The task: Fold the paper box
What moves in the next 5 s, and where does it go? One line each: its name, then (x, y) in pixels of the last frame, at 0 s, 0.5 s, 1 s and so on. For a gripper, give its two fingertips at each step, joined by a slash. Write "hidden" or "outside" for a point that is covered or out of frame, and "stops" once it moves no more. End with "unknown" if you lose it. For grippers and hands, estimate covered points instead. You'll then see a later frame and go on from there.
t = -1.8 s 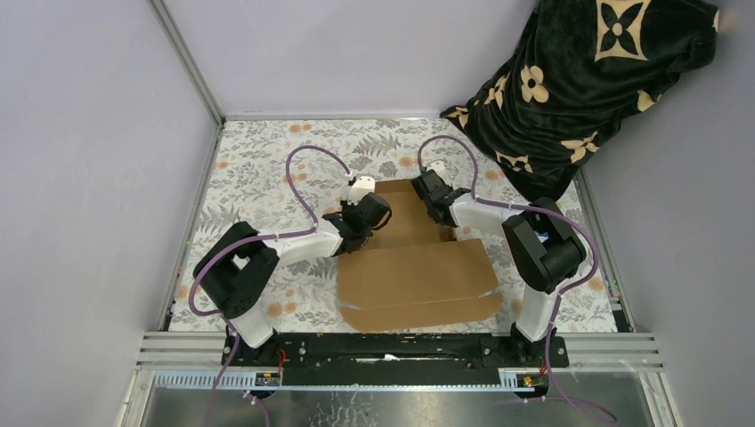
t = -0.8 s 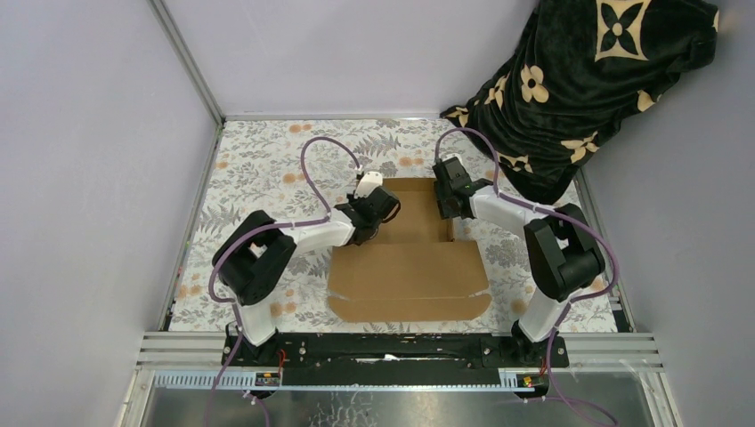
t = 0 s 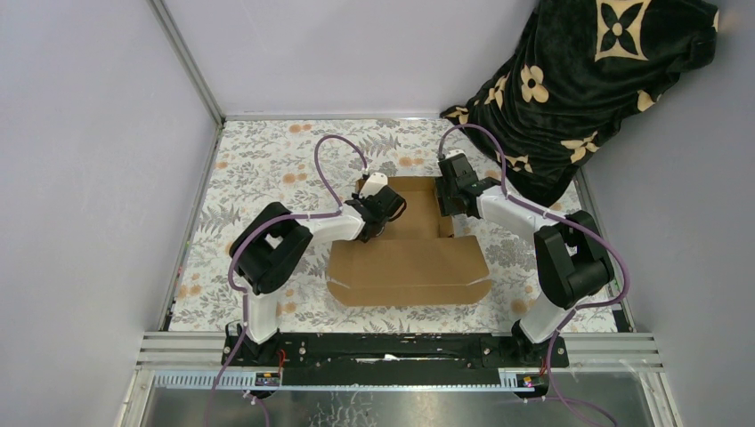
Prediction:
brown cardboard box: (408, 245) (414, 244) (419, 243) (421, 244) (422, 244) (423, 240) (423, 235) (424, 231) (425, 228) (426, 228) (420, 238)
robot's right gripper: (448, 208)/(463, 205) (445, 217)/(456, 214) (455, 210)/(455, 210) (456, 207)/(457, 207) (453, 208)/(461, 206) (449, 203)/(461, 201) (445, 194)/(456, 192) (437, 190)/(450, 188) (443, 187)/(443, 187) (444, 187)/(444, 187) (445, 196)/(445, 196)

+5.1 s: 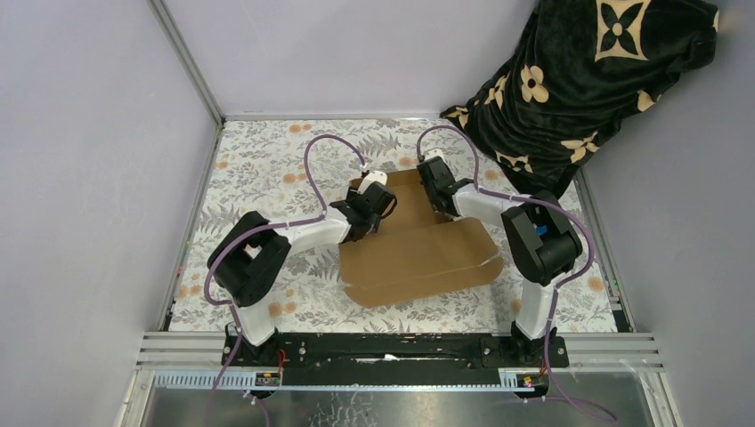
robot's left gripper: (352, 215)/(368, 219) (355, 216)/(371, 219) (356, 216)/(371, 219) (355, 215)/(372, 220) (357, 212)/(374, 216) (358, 212)/(374, 216) (355, 201)/(364, 202) (357, 202)/(360, 203) (353, 193)/(368, 196) (349, 183)/(365, 186) (366, 147)/(384, 148)
robot's right gripper: (445, 200)/(445, 200) (441, 210)/(451, 206) (438, 203)/(452, 200) (445, 194)/(448, 193) (451, 193)/(452, 193) (449, 197)/(460, 194) (450, 189)/(467, 185) (448, 189)/(467, 185) (442, 194)/(461, 190) (449, 195)/(467, 192) (480, 204)/(496, 205)

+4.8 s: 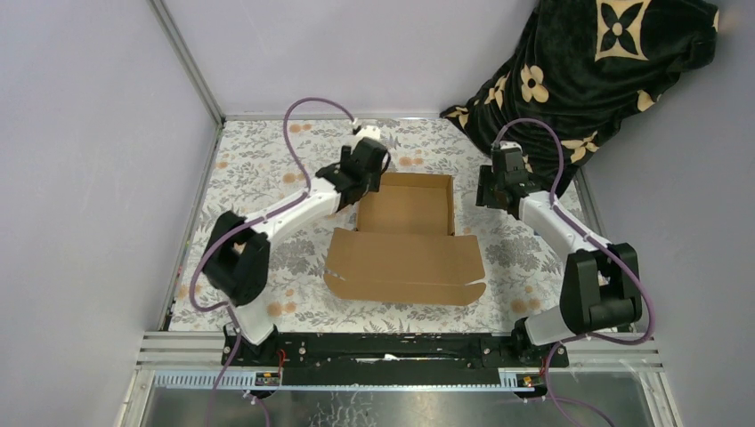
brown cardboard box: (405, 243) (405, 243) (388, 243) (381, 242) (372, 263) (376, 276) (377, 279) (377, 280) (382, 281) (407, 294) (420, 301)
robot's left gripper: (351, 175)/(368, 177) (375, 151)/(390, 153) (371, 154)/(385, 155) (369, 163)/(383, 164) (357, 178)/(370, 180) (347, 193)/(361, 194) (342, 177)/(356, 177) (342, 183)/(356, 184) (339, 199)/(353, 199) (340, 208)/(354, 208) (340, 218)/(354, 217)
robot's right gripper: (481, 199)/(498, 200) (483, 219)/(498, 221) (460, 262)/(469, 267) (443, 256)/(450, 262) (436, 241)/(442, 247) (445, 211)/(452, 216) (453, 218)/(461, 219) (420, 220)/(425, 220) (421, 208)/(425, 208) (413, 185)/(416, 184) (410, 176)/(417, 175)

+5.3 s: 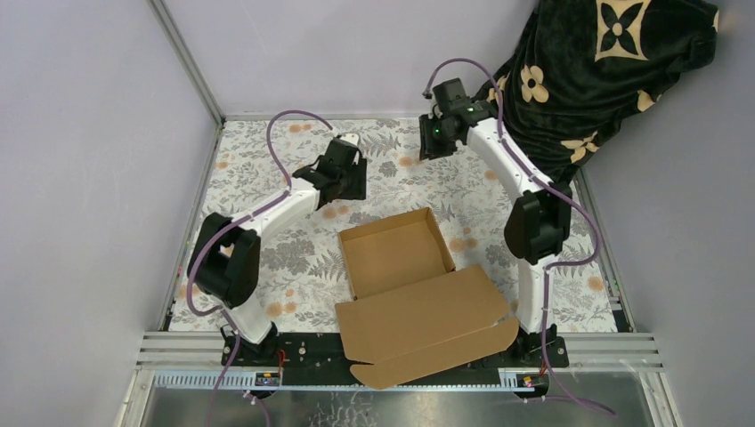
brown cardboard box: (420, 301) (420, 301) (420, 301) (424, 292) (441, 256) (438, 227) (431, 215) (431, 212) (431, 212) (431, 212) (429, 204)
robot's left gripper: (347, 190)/(364, 191) (371, 203)/(386, 209) (376, 210)/(391, 218) (378, 218)/(392, 224) (379, 214)/(382, 215) (351, 210)/(355, 210) (331, 224)/(342, 218) (346, 189)/(366, 185) (373, 171)/(391, 178) (369, 176)/(384, 185) (369, 179)/(380, 185)
robot's right gripper: (421, 158)/(429, 158) (450, 176)/(458, 177) (458, 177)/(467, 178) (458, 180)/(467, 182) (474, 168)/(483, 170) (477, 169)/(487, 171) (476, 175)/(487, 178) (474, 174)/(485, 177) stops

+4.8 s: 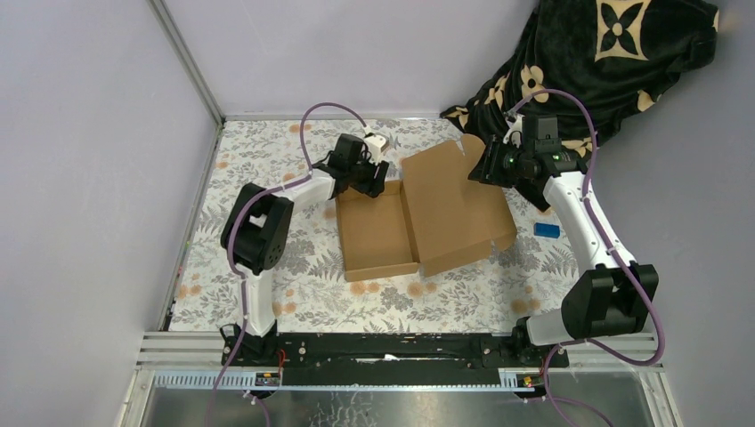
brown cardboard box: (431, 212) (426, 191) (417, 178) (416, 178) (415, 178) (411, 177) (408, 179) stops
robot's left gripper: (367, 179)/(382, 187) (367, 183)/(372, 185) (360, 198)/(370, 201) (355, 194)/(365, 197) (357, 197)/(364, 198) (361, 200)/(361, 200) (356, 213)/(368, 214) (354, 209)/(374, 211) (362, 196)/(390, 199) (346, 196)/(375, 197) (349, 197)/(378, 198)
robot's right gripper: (470, 176)/(481, 179) (468, 175)/(479, 178) (466, 180)/(476, 183) (466, 182)/(476, 184) (466, 183)/(475, 186) (466, 194)/(475, 196) (462, 200)/(475, 200) (472, 197)/(504, 202) (510, 217)/(534, 238) (526, 213)/(543, 238) (540, 218)/(555, 242)

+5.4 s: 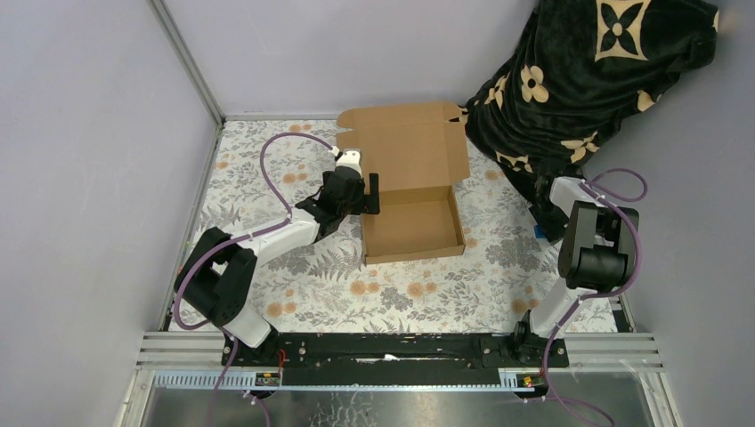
small blue block: (546, 230) (542, 231) (524, 230) (478, 228) (431, 225) (413, 225) stops
robot's left gripper: (348, 196)/(377, 198) (348, 197)/(377, 198) (342, 196)/(371, 197) (332, 191)/(363, 190) (329, 194)/(360, 193) (328, 195)/(360, 193) (326, 198)/(357, 196) (326, 180)/(357, 178) (316, 157)/(345, 156) (317, 138)/(345, 140) (323, 142)/(344, 144)
robot's right gripper: (543, 225)/(555, 243) (544, 230)/(550, 239) (522, 225)/(530, 232) (477, 191)/(488, 193) (424, 213)/(438, 210) (416, 214)/(439, 208) (413, 204)/(443, 198) (424, 174)/(456, 171) (451, 141)/(479, 139) (450, 126)/(473, 125) (451, 123)/(468, 122)

